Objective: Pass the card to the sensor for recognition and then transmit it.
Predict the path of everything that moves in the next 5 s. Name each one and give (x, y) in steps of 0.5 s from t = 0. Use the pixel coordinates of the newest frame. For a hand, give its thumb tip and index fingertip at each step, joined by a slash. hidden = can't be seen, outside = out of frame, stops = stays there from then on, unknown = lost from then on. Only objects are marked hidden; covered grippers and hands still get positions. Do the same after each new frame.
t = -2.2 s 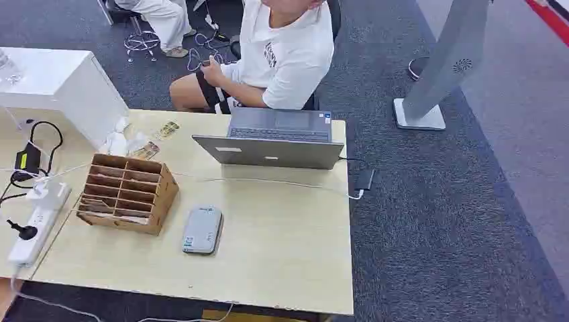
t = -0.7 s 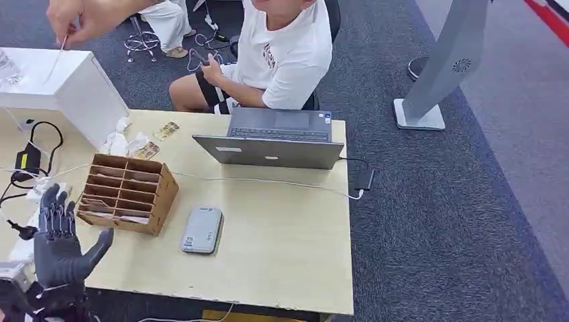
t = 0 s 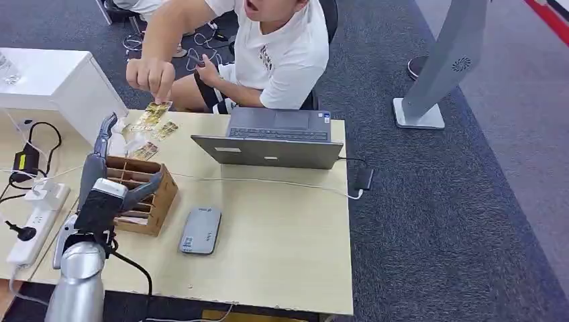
gold printed card: (149, 117) (160, 127) (157, 106) (159, 100) (169, 146) (178, 184) (183, 198) (193, 211) (195, 221) (196, 227) (196, 229)
left robot hand: (160, 174)/(114, 115) (167, 141)/(136, 77) (160, 111)/(150, 84) (161, 102)/(160, 90) (175, 148)/(176, 137) (184, 186)/(187, 176) (188, 201)/(191, 190) (199, 212)/(204, 198) (199, 221)/(204, 209) (203, 226)/(207, 214) (202, 229)/(204, 218)
human hand on the left: (166, 95)/(159, 102) (177, 104)/(169, 113) (171, 93)/(163, 99) (181, 78)/(174, 81) (203, 51)/(196, 54) (207, 41)/(199, 44) (198, 45)/(189, 50) (198, 41)/(195, 47) (208, 51)/(199, 52) (212, 52)/(202, 53) (212, 52)/(203, 54)

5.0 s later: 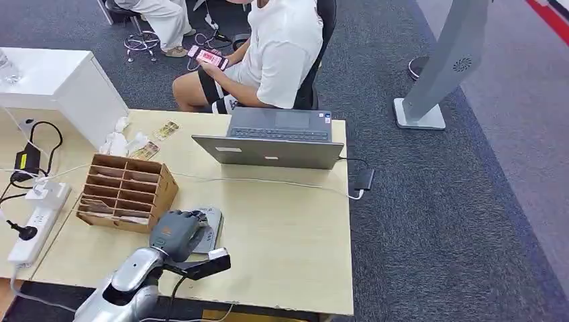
gold printed card: (196, 229) (196, 219) (184, 159) (162, 106) (147, 96) (145, 101) (159, 101) (160, 109) (154, 118) stops
smartphone: (208, 59) (208, 59) (208, 60) (206, 60) (202, 60) (198, 65) (195, 67) stops
left robot hand: (202, 229)/(204, 218) (201, 220)/(202, 208) (185, 161)/(183, 153) (163, 108)/(159, 99) (148, 99)/(142, 89) (148, 104)/(140, 93) (158, 117)/(145, 91) (170, 150)/(155, 107) (174, 192)/(166, 141) (166, 226)/(173, 177) (162, 242)/(172, 192)
human hand on the left: (212, 52)/(203, 54) (210, 52)/(201, 54) (201, 48)/(196, 52) (193, 44)/(190, 47) (176, 32)/(169, 25) (160, 73)/(161, 79) (166, 91)/(164, 101) (158, 98)/(157, 105) (158, 94)/(159, 99) (183, 70)/(176, 76) (191, 67)/(183, 73)
human hand on the right: (197, 60)/(202, 70) (197, 60)/(202, 70) (197, 61)/(202, 71) (195, 62)/(200, 71) (193, 64)/(196, 73) (189, 67)/(193, 76) (188, 73)/(192, 80) (186, 75)/(191, 80) (185, 72)/(189, 79) stops

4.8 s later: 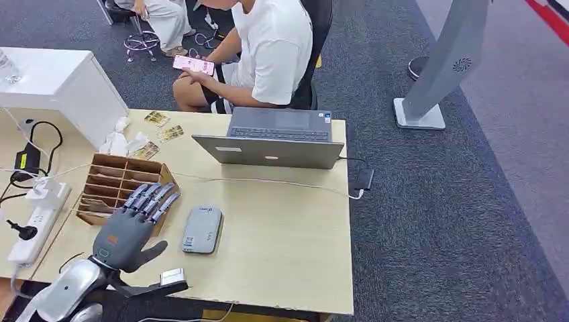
smartphone: (194, 65) (192, 68) (191, 68) (190, 69) (190, 69) (189, 69) (192, 70) (193, 71) (193, 71) (195, 70) (194, 77)
left robot hand: (165, 243)/(177, 194) (157, 241)/(164, 189) (136, 239)/(137, 186) (134, 246)/(135, 193) (126, 241)/(125, 188) (124, 236)/(122, 183) (123, 237)/(123, 183) (122, 238)/(122, 185) (121, 227)/(122, 199) (122, 219)/(124, 210) (124, 213)/(125, 204)
human hand on the left: (187, 70)/(180, 76) (197, 63)/(188, 68) (197, 63)/(188, 68) (197, 64)/(188, 69) (197, 63)/(187, 69) (197, 63)/(187, 69) (194, 65)/(186, 72) (194, 66)/(187, 72) (193, 66)/(187, 72) (193, 66)/(188, 71) (154, 54)/(147, 49)

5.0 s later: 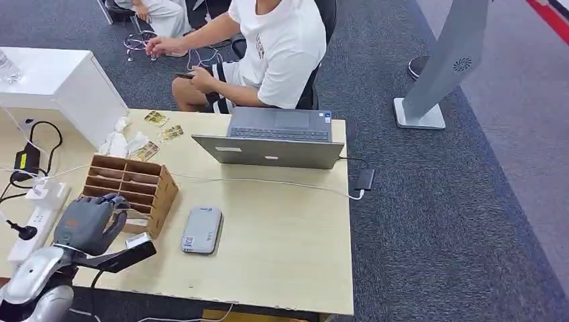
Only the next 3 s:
tan printed card: (132, 212) (132, 147) (142, 122) (152, 96) (137, 104) (111, 149) (118, 198)
left robot hand: (124, 213)/(125, 204) (125, 149)/(130, 141) (138, 132)/(137, 110) (151, 114)/(145, 79) (155, 142)/(126, 85) (147, 182)/(96, 118) outside
human hand on the left: (154, 54)/(147, 49) (163, 75)/(148, 85) (161, 79)/(148, 87) (160, 83)/(148, 88) (137, 95)/(128, 97) (108, 143)/(98, 144) (112, 193)/(100, 192)

